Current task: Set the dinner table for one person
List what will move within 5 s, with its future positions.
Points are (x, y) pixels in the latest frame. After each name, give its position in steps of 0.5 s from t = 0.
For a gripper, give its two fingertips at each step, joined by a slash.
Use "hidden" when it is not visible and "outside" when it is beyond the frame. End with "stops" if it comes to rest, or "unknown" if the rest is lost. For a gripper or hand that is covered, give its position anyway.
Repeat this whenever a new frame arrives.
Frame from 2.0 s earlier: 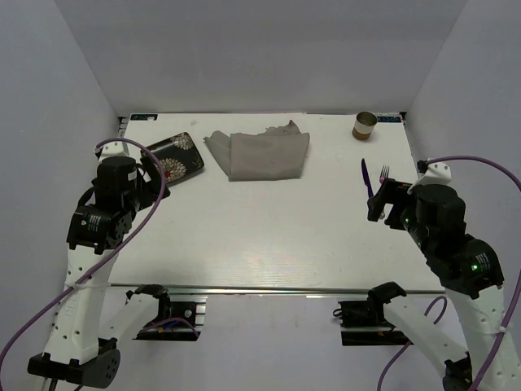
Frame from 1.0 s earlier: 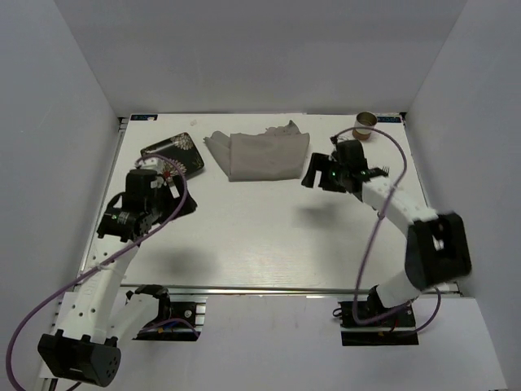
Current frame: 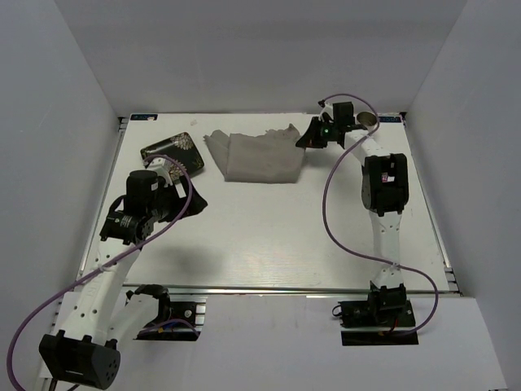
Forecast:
gray cloth placemat: (258, 156) (264, 168) (276, 188) (280, 193) (280, 193) (283, 203) (288, 222) stops
robot's left gripper: (182, 208)/(206, 202) (190, 197)/(213, 188) (227, 186)/(243, 174) (239, 168)/(252, 158) (256, 175)/(264, 168) (262, 184)/(263, 184) (252, 228)/(257, 232) (228, 221)/(246, 219) (218, 238)/(238, 230) (211, 239)/(232, 232) (208, 242)/(230, 235)
robot's right gripper: (297, 144)/(297, 144) (289, 166)/(290, 166) (298, 204)/(298, 203) (299, 209)/(300, 208) (298, 209)/(299, 208) (299, 207)/(310, 202) (302, 204)/(318, 201) (296, 211)/(317, 210) (298, 223)/(315, 218) (291, 207)/(293, 206) (301, 195)/(301, 195)

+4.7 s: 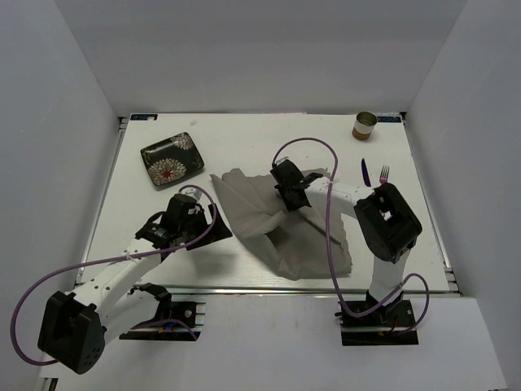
gray cloth placemat: (287, 222) (287, 221) (287, 221) (279, 225) (273, 228) (274, 226) (276, 210) (280, 178) (281, 174) stops
robot's left gripper: (209, 241)/(231, 234) (207, 241)/(229, 234) (196, 238)/(219, 227) (186, 241)/(209, 226) (189, 238)/(212, 224) (199, 248)/(223, 236) (207, 229)/(231, 220) (224, 187)/(246, 180) (215, 177)/(237, 169) (202, 165)/(226, 155) (181, 179)/(202, 165)
robot's right gripper: (295, 204)/(295, 204) (322, 183)/(322, 183) (293, 191)/(315, 187) (245, 227)/(261, 221) (247, 215)/(268, 208) (287, 233)/(311, 231) (288, 220)/(312, 222) (294, 183)/(316, 187) (299, 174)/(320, 177) (297, 173)/(319, 176) (302, 163)/(326, 165)

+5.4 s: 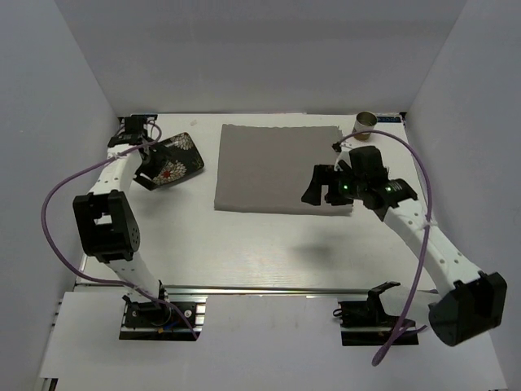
black floral square plate: (173, 160) (173, 160) (173, 160) (173, 160) (173, 160) (174, 162) (175, 158) (224, 150) (272, 159) (284, 158) (283, 158)
robot's left gripper: (158, 186)/(172, 165) (146, 188)/(152, 164) (157, 202)/(161, 180) (159, 191)/(161, 182) (160, 184)/(160, 183) (159, 183)/(159, 182) (158, 176)/(158, 175) (203, 161)/(204, 160) (250, 170)/(251, 169) (264, 173)/(264, 172) (262, 176)/(262, 175)
robot's right gripper: (303, 198)/(324, 197) (301, 218)/(318, 216) (301, 229)/(315, 225) (301, 233)/(313, 229) (300, 233)/(313, 230) (302, 234)/(315, 231) (304, 235)/(317, 232) (307, 231)/(323, 228) (314, 227)/(333, 223) (318, 232)/(338, 227) (319, 234)/(339, 229)

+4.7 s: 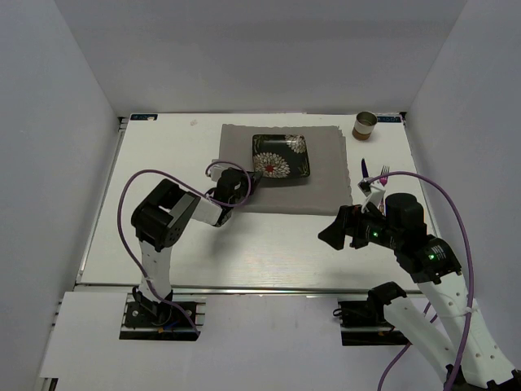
robot's left gripper: (261, 174)/(262, 173) (264, 177)/(264, 176) (266, 179)/(266, 179) (266, 180)/(267, 178) (266, 178)/(269, 170) (263, 181)/(266, 172) (258, 182)/(261, 171) (230, 182)/(247, 163) (188, 204)/(216, 197) (179, 211)/(207, 205) (185, 211)/(213, 207)
robot's right gripper: (319, 234)/(338, 229) (319, 234)/(339, 229) (319, 234)/(339, 229) (319, 234)/(338, 229) (319, 234)/(338, 229) (319, 234)/(339, 229) (319, 234)/(338, 229) (313, 223)/(333, 224) (328, 157)/(351, 168) (356, 128)/(374, 142) (371, 120)/(387, 135)

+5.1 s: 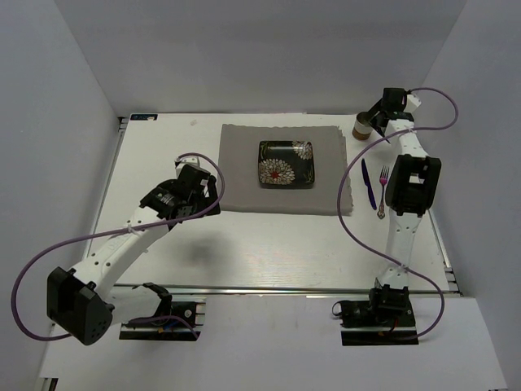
metal cup with brown base: (365, 125) (360, 126) (353, 121) (330, 125) (329, 131) stops
robot's right gripper: (370, 120)/(386, 135) (370, 129)/(372, 130) (365, 122)/(365, 122) (339, 124)/(340, 124) (338, 133)/(339, 133) (333, 132)/(345, 134) (343, 109)/(366, 115) (372, 156)/(396, 166) (379, 171)/(403, 184) (373, 192)/(389, 199) (366, 188)/(380, 192)

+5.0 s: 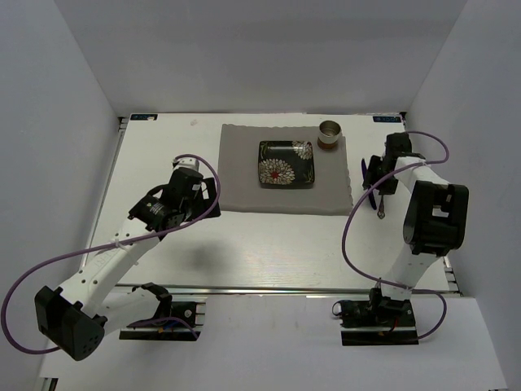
dark purple knife: (369, 184) (369, 184) (369, 184) (364, 176) (346, 176) (332, 180) stops
robot's right gripper: (366, 188)/(379, 193) (364, 190)/(377, 193) (368, 194)/(371, 195) (364, 187)/(367, 188) (346, 187)/(349, 187) (331, 192)/(333, 192) (331, 189)/(334, 190) (333, 188)/(336, 188) (327, 188)/(342, 189) (343, 165)/(365, 169) (374, 191)/(395, 200)

